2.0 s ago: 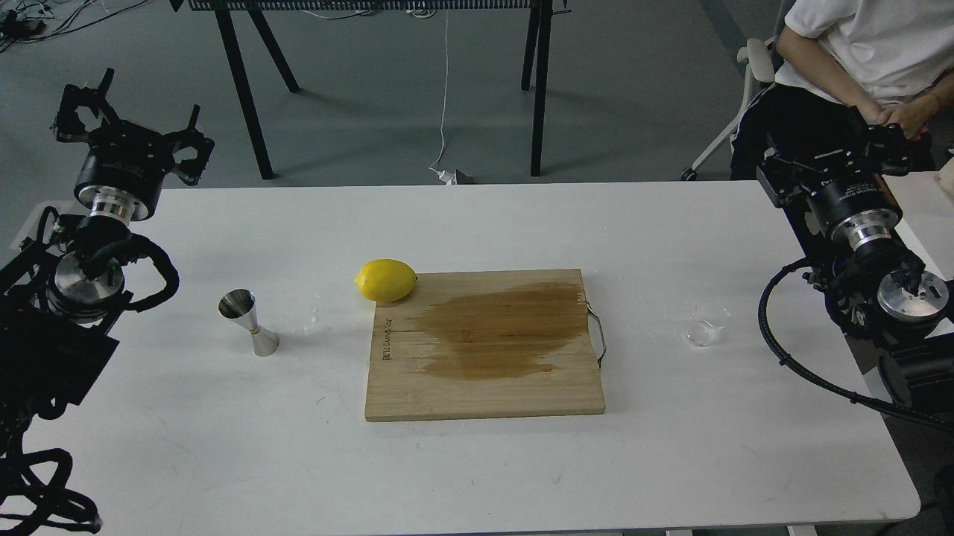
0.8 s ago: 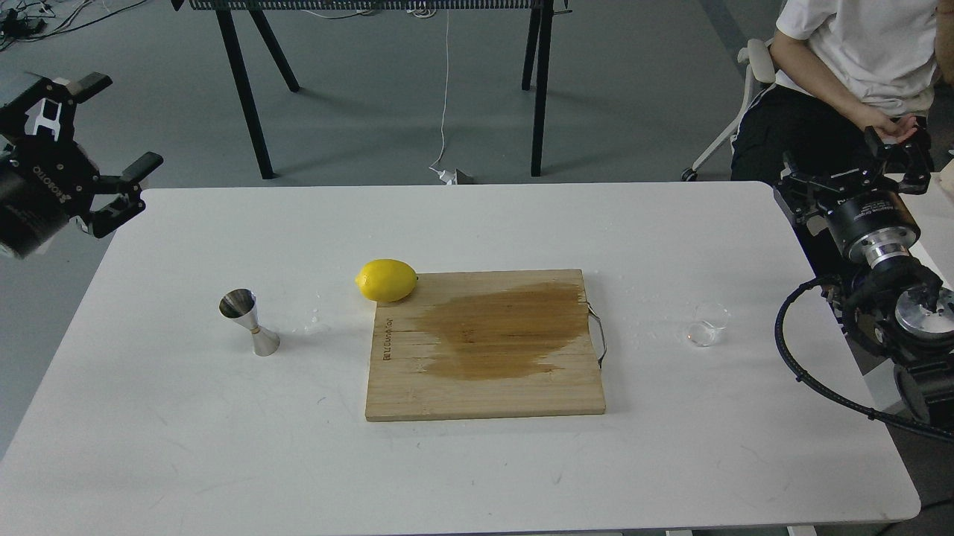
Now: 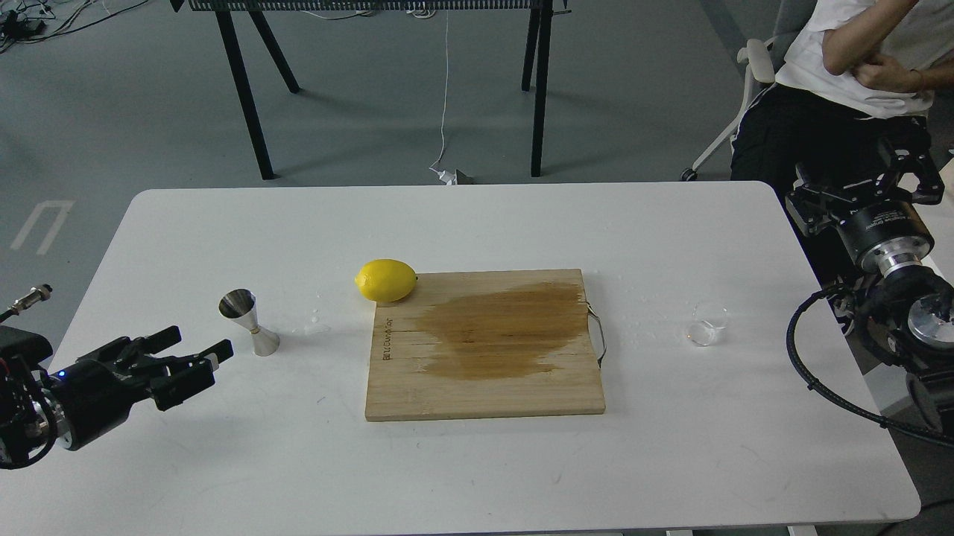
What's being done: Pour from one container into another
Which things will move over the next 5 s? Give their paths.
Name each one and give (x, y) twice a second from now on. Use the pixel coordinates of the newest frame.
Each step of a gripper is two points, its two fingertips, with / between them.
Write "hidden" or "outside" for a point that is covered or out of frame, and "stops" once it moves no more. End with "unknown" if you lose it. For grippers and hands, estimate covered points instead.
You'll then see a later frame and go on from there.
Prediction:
steel jigger: (249, 322) (249, 322) (249, 322) (249, 321) (249, 320) (252, 271) (372, 195) (513, 262) (501, 303) (494, 302) (485, 311)
robot's left gripper: (231, 348)/(183, 333) (250, 352)/(204, 335) (272, 335)/(227, 321) (273, 323)/(247, 316) (267, 323)/(256, 319) (269, 294)/(265, 293) (352, 177)/(349, 174) (523, 271)/(521, 268) (508, 313)/(505, 310) (502, 315)/(493, 305) (506, 322)/(485, 301)
robot's right gripper: (884, 141)/(806, 163) (883, 142)/(806, 164) (890, 148)/(812, 169) (890, 148)/(813, 170) (895, 153)/(818, 175) (900, 153)/(823, 175) (913, 154)/(834, 176) (919, 154)/(839, 175) (928, 155)/(847, 177) stops

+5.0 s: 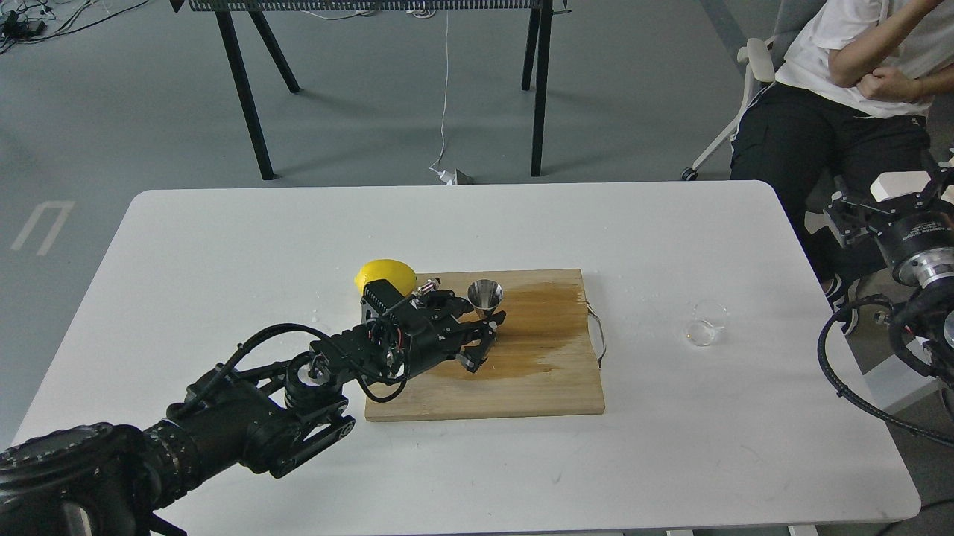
robot's left gripper: (506, 322)/(485, 300) (501, 332)/(473, 303) (415, 310)/(385, 280) (297, 105)/(270, 120) outside/(183, 22) outside/(193, 31) outside/(202, 39) outside/(200, 44) outside/(200, 46) outside/(206, 48) outside/(207, 50)
robot's right gripper: (927, 154)/(846, 176) (928, 158)/(847, 180) (937, 160)/(855, 182) (945, 160)/(862, 185) (878, 255)/(806, 280) (795, 328)/(733, 346) (776, 326)/(715, 333) (768, 324)/(709, 331) (761, 330)/(703, 335) (745, 322)/(690, 328) (734, 315)/(687, 320)

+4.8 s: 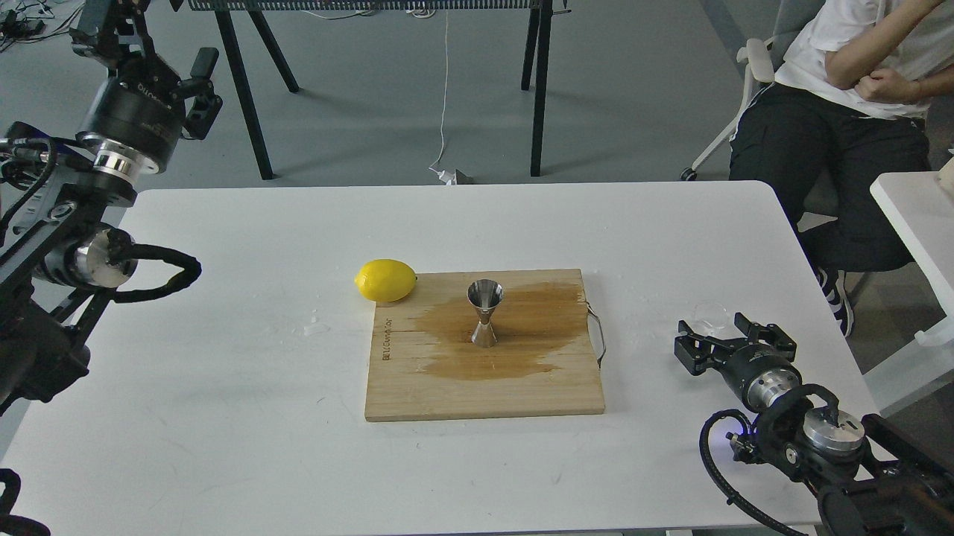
small clear glass beaker: (708, 325) (704, 318) (700, 312) (661, 283) (587, 249) (532, 235) (508, 245) (499, 250) (495, 246) (496, 246) (492, 256)
robot's right gripper: (738, 316)/(688, 322) (722, 314)/(693, 317) (718, 310)/(693, 313) (673, 263)/(651, 270) (589, 213)/(568, 227) (538, 213)/(520, 233) (513, 221)/(498, 244) (503, 222)/(492, 247) (499, 218)/(493, 243) (500, 211)/(500, 236) (488, 230)/(492, 253)

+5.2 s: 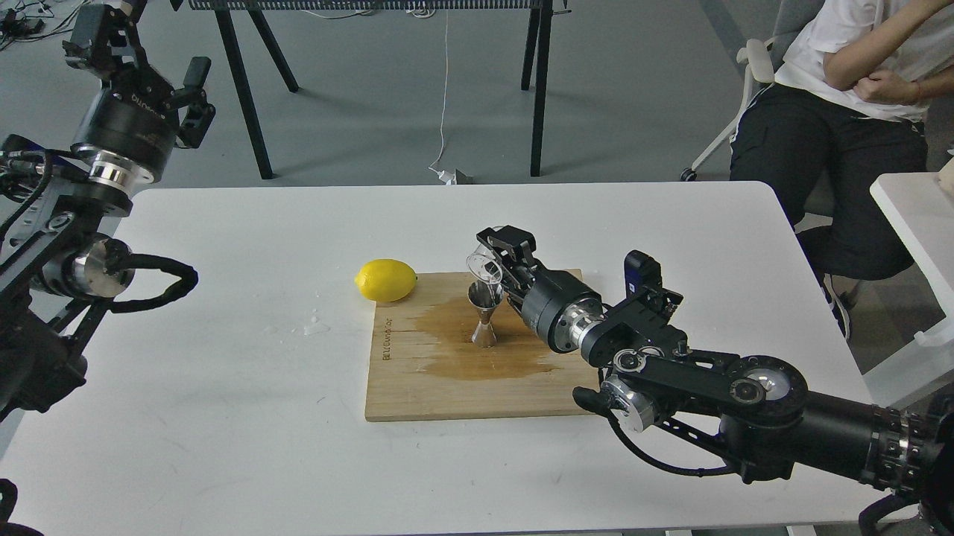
small clear glass beaker: (489, 262) (487, 261) (488, 258) (487, 255) (488, 249) (561, 235) (630, 269) (662, 304) (695, 312) (704, 318) (705, 328)
robot's left gripper: outside/(199, 59) outside/(199, 59) outside/(198, 58) outside/(198, 61) (141, 1)/(197, 62) outside/(195, 61) (157, 7)/(212, 67) (161, 9)/(216, 69) (165, 13)/(219, 72) stops
robot's right gripper: (486, 232)/(491, 253) (479, 240)/(488, 259) (478, 236)/(489, 253) (471, 243)/(485, 256) (475, 236)/(490, 248) (549, 190)/(553, 214) (633, 242)/(616, 266) (661, 296)/(641, 311) (704, 303)/(684, 314) (711, 308)/(689, 320) (715, 320)/(684, 337)

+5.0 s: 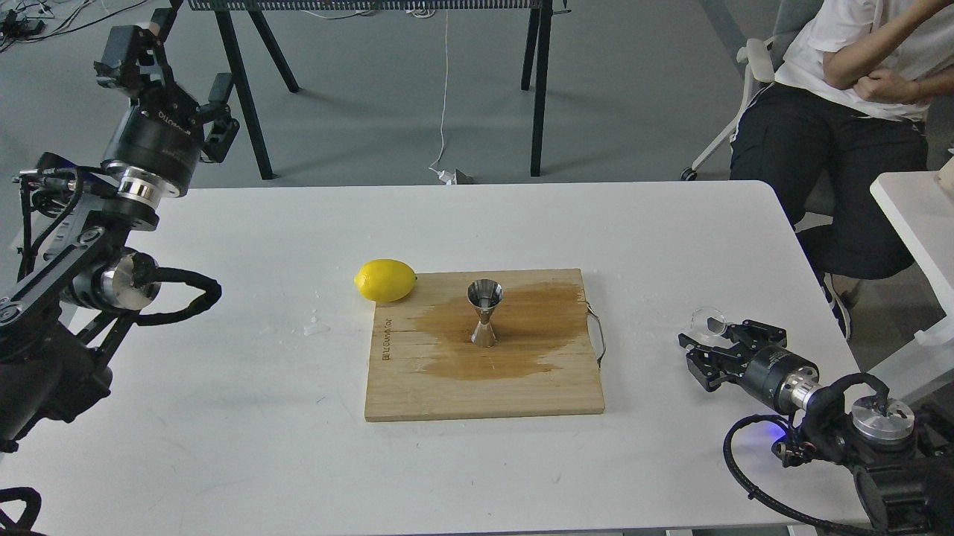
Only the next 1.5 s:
robot's left gripper: (170, 16)/(223, 75) (169, 15)/(223, 74) (161, 12)/(217, 71) (151, 21)/(207, 79)
robot's right gripper: (718, 319)/(682, 338) (724, 309)/(679, 334) (778, 249)/(727, 289) (885, 81)/(806, 122)

